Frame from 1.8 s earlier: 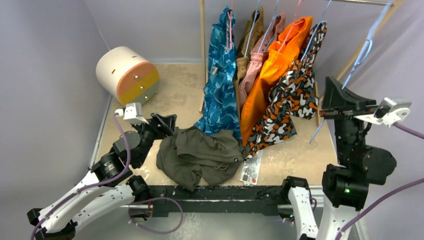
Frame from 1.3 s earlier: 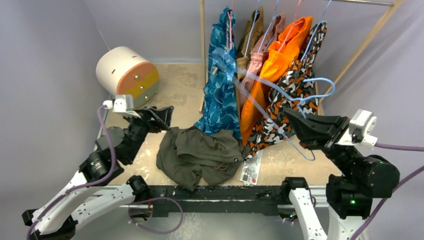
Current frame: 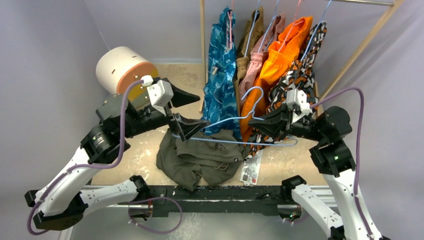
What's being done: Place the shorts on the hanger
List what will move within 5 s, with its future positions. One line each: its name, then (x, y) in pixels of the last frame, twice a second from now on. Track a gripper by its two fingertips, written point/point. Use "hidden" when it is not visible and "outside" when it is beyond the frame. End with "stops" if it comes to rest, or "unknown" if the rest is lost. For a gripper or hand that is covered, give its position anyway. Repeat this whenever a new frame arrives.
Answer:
light blue wire hanger: (240, 128) (249, 126) (245, 130) (243, 131) (242, 129) (240, 127) (240, 126) (241, 125) (242, 125) (242, 126) (248, 127)
robot's left gripper: (200, 98)/(210, 120) (224, 102)/(229, 125) (226, 111)/(228, 127) (230, 116)/(231, 128) (232, 121)/(232, 122) (230, 121)/(230, 121) (228, 124)/(228, 124) (230, 121)/(230, 122) (231, 121)/(231, 122) (232, 121)/(232, 122) (225, 111)/(228, 126)
robot's right gripper: (248, 121)/(248, 121) (247, 125)/(247, 125) (247, 131)/(247, 131) (248, 133)/(248, 133) (248, 132)/(248, 132) (248, 144)/(248, 123) (249, 134)/(250, 113) (242, 121)/(242, 112) (242, 121)/(241, 112) (240, 119)/(240, 116) (243, 113)/(243, 113)

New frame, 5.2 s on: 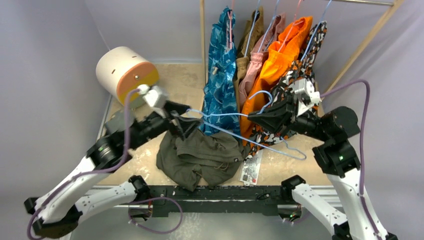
light blue wire hanger: (252, 128) (252, 136) (252, 139) (252, 140) (252, 141) (252, 142) (252, 142) (255, 140) (259, 137) (256, 139) (251, 145)
olive green shorts: (201, 156) (201, 156) (201, 156) (201, 156) (201, 156) (201, 156) (201, 156) (200, 155) (198, 152) (196, 150) (193, 147)
robot's left gripper: (190, 107)/(202, 119) (166, 138)/(182, 134) (166, 155)/(182, 154) (170, 157)/(186, 156) (169, 160)/(186, 159) (174, 157)/(183, 157) (173, 146)/(182, 145) (179, 142)/(179, 142) (179, 119)/(179, 119) (177, 114)/(178, 113) (177, 104)/(178, 104)
robot's right gripper: (248, 114)/(248, 113) (248, 124)/(248, 123) (247, 126)/(247, 125) (247, 128)/(247, 128) (247, 129)/(247, 129) (247, 129)/(247, 129) (247, 129)/(247, 129) (247, 129)/(247, 129) (255, 124)/(255, 124) (249, 128)/(249, 128) (244, 130)/(244, 130)

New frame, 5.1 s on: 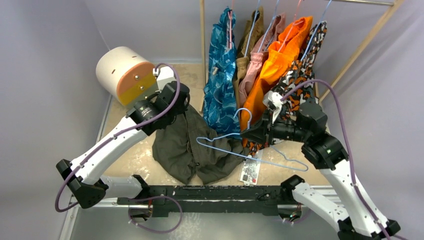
light blue wire hanger: (249, 147) (239, 148) (235, 148) (231, 148) (247, 141) (263, 134) (248, 138) (215, 147) (216, 148) (244, 142) (244, 145)
olive green shorts: (193, 147) (193, 144) (193, 141) (193, 138) (191, 135) (190, 133) (186, 135) (186, 135) (190, 134) (195, 133) (197, 135)
robot's left gripper: (177, 102)/(178, 102) (175, 99)/(176, 98) (174, 99)/(175, 99) (172, 99)/(172, 99) (165, 95)/(166, 95) (160, 90)/(161, 90) (166, 92)/(167, 92) (166, 90)/(167, 90) (167, 88)/(167, 88) (161, 84)/(162, 84) (172, 98)/(172, 98)
robot's right gripper: (240, 133)/(240, 133) (228, 136)/(229, 136) (206, 146)/(206, 146) (219, 129)/(220, 129) (239, 120)/(240, 120) (257, 112)/(257, 112) (237, 124)/(237, 124) (202, 140)/(202, 139) (189, 133)/(189, 133) (257, 114)/(257, 114) (240, 128)/(240, 128)

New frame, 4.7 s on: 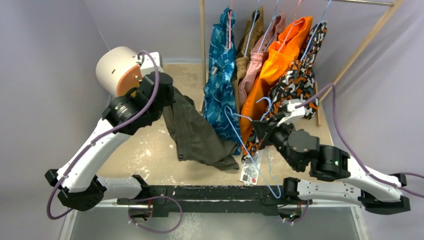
light blue wire hanger: (256, 140) (234, 150) (211, 167) (207, 172) (220, 161) (236, 155) (255, 145) (257, 145) (248, 155) (241, 155) (227, 149)
olive green shorts: (197, 132) (196, 138) (196, 136) (197, 133) (199, 132) (198, 127) (208, 124) (210, 127) (210, 136) (206, 136) (203, 134)
robot's left gripper: (165, 90)/(166, 90) (172, 98)/(172, 98) (171, 94)/(171, 94) (170, 94)/(171, 94) (170, 93)/(170, 93) (163, 86)/(164, 86) (163, 81)/(164, 81) (174, 98)/(175, 98) (179, 126)/(180, 126) (180, 118)/(181, 118) (178, 116)/(178, 115)
robot's right gripper: (252, 121)/(252, 121) (223, 135)/(223, 135) (196, 159)/(197, 159) (190, 159)/(190, 158) (210, 145)/(210, 145) (235, 137)/(235, 137) (255, 119)/(256, 119) (252, 127)/(253, 127) (242, 137)/(242, 137) (233, 139)/(233, 139) (213, 140)/(213, 139)

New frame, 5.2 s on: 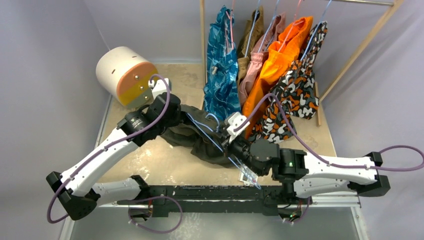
light blue wire hanger: (221, 146) (218, 137) (215, 127) (212, 122) (209, 101) (213, 106) (209, 98) (210, 99) (218, 99) (234, 105) (245, 124)
olive green shorts: (201, 134) (200, 132) (199, 129) (198, 124) (199, 103) (202, 108) (201, 100) (200, 99) (203, 92) (212, 97) (220, 123)
robot's left gripper: (176, 115)/(177, 115) (178, 107)/(179, 107) (183, 104)/(183, 104) (194, 97)/(194, 97) (200, 83)/(201, 82) (212, 95)/(212, 95) (215, 90)/(216, 90) (210, 101)/(217, 102) (194, 110)/(206, 113) (160, 95)/(173, 105) (183, 77)/(195, 98)
robot's right gripper: (212, 131)/(213, 130) (200, 135)/(200, 135) (204, 106)/(204, 105) (202, 101)/(203, 101) (215, 89)/(215, 89) (218, 97)/(218, 97) (217, 86)/(217, 86) (214, 88)/(215, 88) (228, 86)/(228, 86) (247, 98)/(248, 98) (251, 123)/(251, 123)

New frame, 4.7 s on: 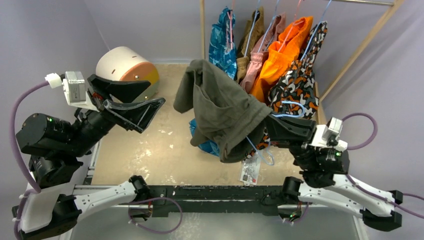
light blue wire hanger: (246, 114) (244, 133) (240, 147) (235, 150) (230, 151) (227, 152) (224, 151) (221, 147) stops
olive green shorts: (222, 109) (218, 134) (215, 152) (211, 157) (207, 159) (203, 162) (200, 164) stops
robot's left gripper: (151, 81)/(164, 97) (208, 93)/(216, 114) (215, 113)/(218, 137) (215, 128)/(217, 145) (219, 140)/(219, 146) (218, 147)/(218, 148) (214, 147)/(214, 148) (209, 145)/(210, 146) (208, 144)/(208, 145) (212, 144)/(212, 147) (217, 145)/(217, 146)
robot's right gripper: (259, 109)/(260, 109) (249, 131)/(249, 131) (242, 138)/(242, 137) (234, 141)/(234, 140) (226, 142)/(226, 142) (223, 142)/(223, 142) (221, 144)/(221, 143) (222, 146)/(222, 141) (224, 144)/(224, 144) stops

